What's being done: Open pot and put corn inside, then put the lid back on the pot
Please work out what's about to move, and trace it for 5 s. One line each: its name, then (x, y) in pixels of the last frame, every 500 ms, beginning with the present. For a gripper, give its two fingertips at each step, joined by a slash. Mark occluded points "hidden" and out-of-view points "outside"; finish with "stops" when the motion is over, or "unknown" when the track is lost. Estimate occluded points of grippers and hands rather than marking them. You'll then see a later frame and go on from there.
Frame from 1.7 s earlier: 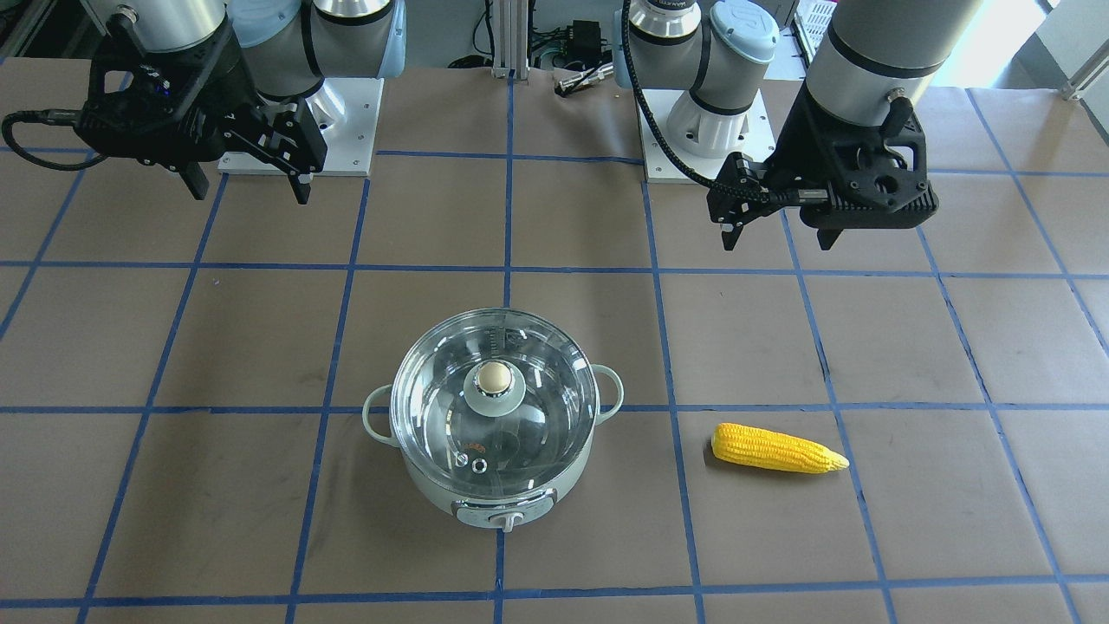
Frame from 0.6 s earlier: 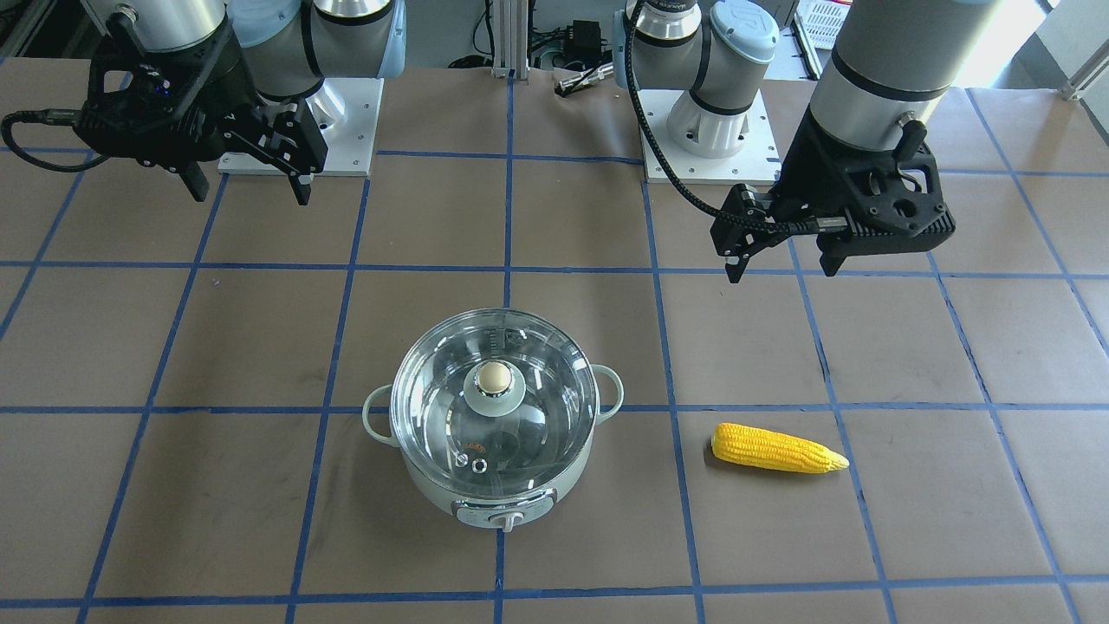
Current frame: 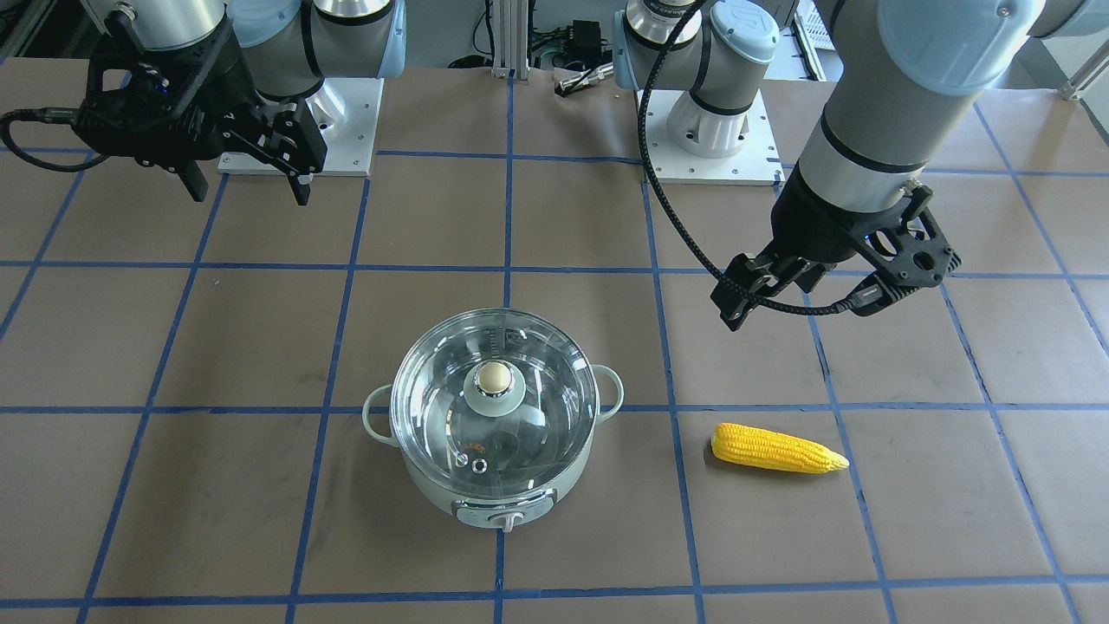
glass pot lid: (494, 399) (494, 399) (494, 399) (494, 399) (494, 399) (494, 399) (494, 399) (493, 399) (492, 399) (491, 399) (428, 345)
yellow corn cob: (776, 449) (776, 449) (776, 449) (776, 449) (776, 449) (776, 449) (776, 449) (788, 442) (804, 433) (820, 423) (746, 402)
robot's left gripper: (798, 287)/(732, 322) (801, 318)/(755, 370) (806, 371)/(782, 436) (803, 420)/(799, 489) (791, 426)/(800, 494) (779, 421)/(789, 487) (767, 416)/(775, 480) (762, 417)/(769, 478) (761, 431)/(765, 466) (796, 417)/(801, 450) (814, 366)/(819, 398)
robot's right gripper: (303, 202)/(208, 196) (302, 200)/(206, 194) (300, 202)/(205, 196) (302, 207)/(207, 201) (402, 313)/(313, 311) (529, 392)/(449, 386) (531, 399)/(455, 394) (524, 399)/(457, 394) (505, 402)/(464, 399) (509, 401)/(468, 398) (472, 353)/(427, 351)

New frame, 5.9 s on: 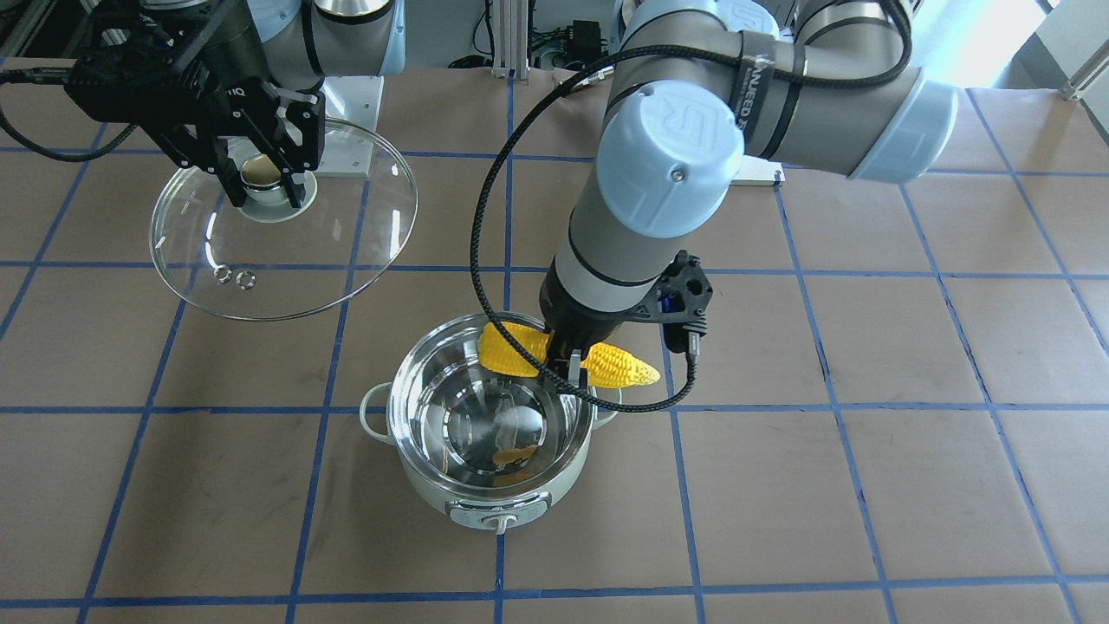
glass pot lid: (284, 220) (285, 213) (285, 206) (285, 201) (284, 202) (283, 203) (280, 214) (278, 226) (330, 267) (436, 338) (479, 374)
yellow corn cob: (567, 359) (537, 380) (507, 402) (488, 414) (491, 408) (494, 403) (491, 410) (487, 419) stops
robot's left gripper: (551, 347)/(551, 377) (486, 389)/(487, 418) (474, 398)/(477, 426) (471, 405)/(473, 433) (476, 395)/(477, 422) (480, 389)/(482, 422) (484, 368)/(484, 436) (534, 325)/(503, 389) (692, 318)/(644, 373) (798, 250)/(722, 276) (818, 239)/(727, 239)
robot's right gripper: (299, 205)/(248, 203) (301, 192)/(250, 190) (301, 189)/(250, 187) (301, 189)/(250, 187) (301, 189)/(250, 188) (300, 189)/(249, 188) (299, 189)/(248, 187) (293, 199)/(242, 197) (325, 261)/(275, 260) (452, 334)/(406, 334) (508, 366)/(465, 366)

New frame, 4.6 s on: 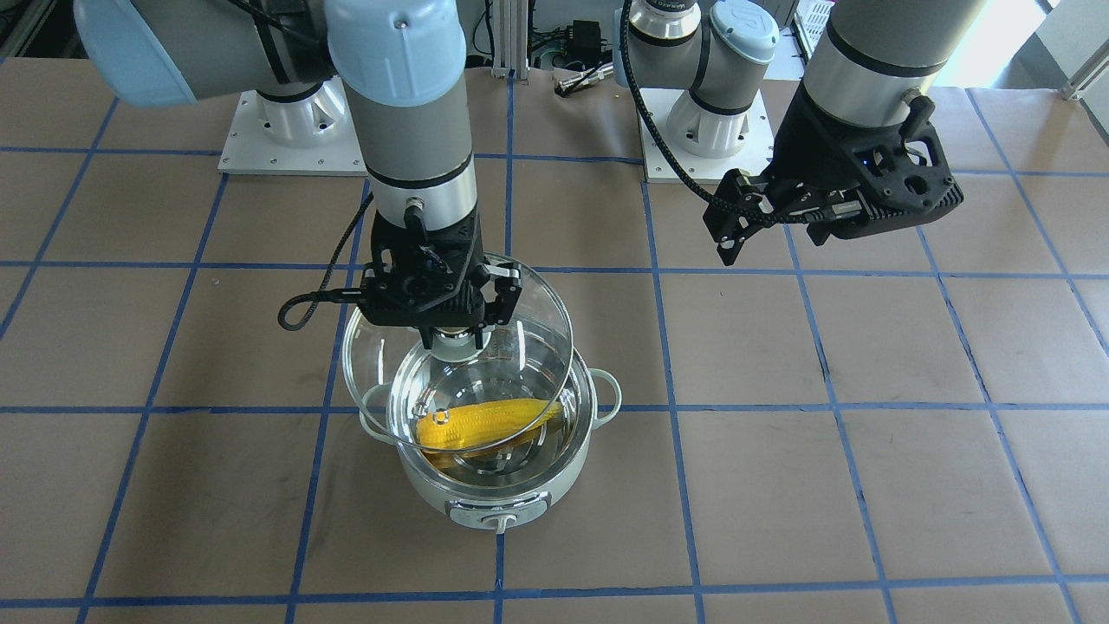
glass pot lid: (457, 352) (485, 379) (490, 389) (490, 394) stops
robot's left gripper: (807, 242)/(726, 262) (817, 240)/(725, 238) (815, 248)/(723, 243) stops
robot's right gripper: (473, 343)/(427, 342) (510, 375)/(467, 375) (511, 395)/(469, 395) stops

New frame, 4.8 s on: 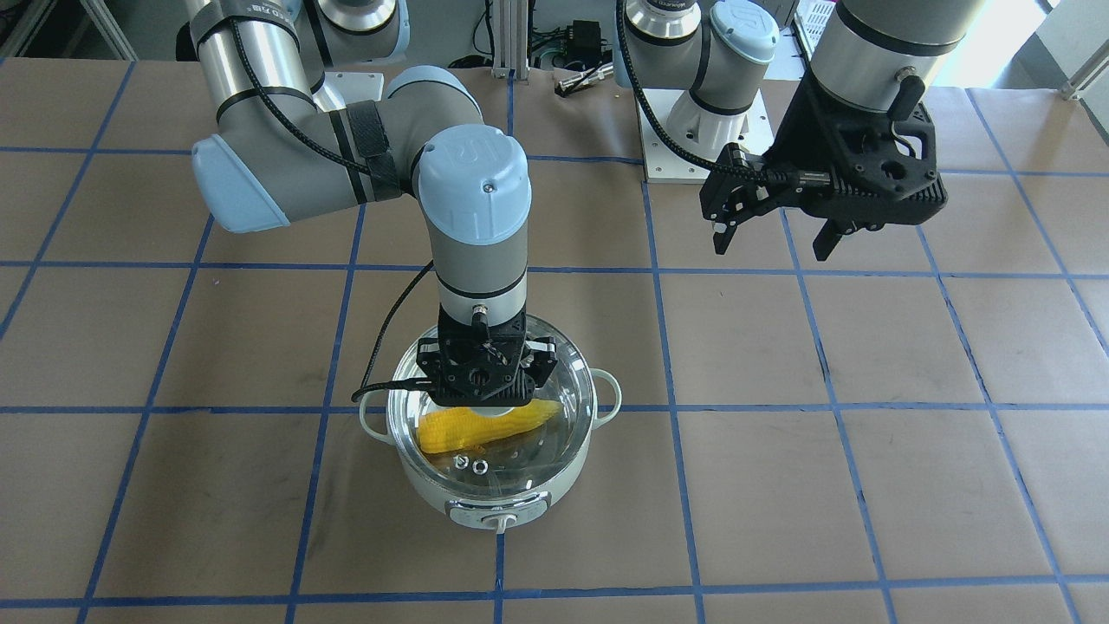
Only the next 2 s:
robot's right gripper: (510, 402)/(470, 402) (521, 401)/(457, 401) (526, 392)/(447, 392) (471, 293)/(381, 288) (335, 187)/(241, 173)

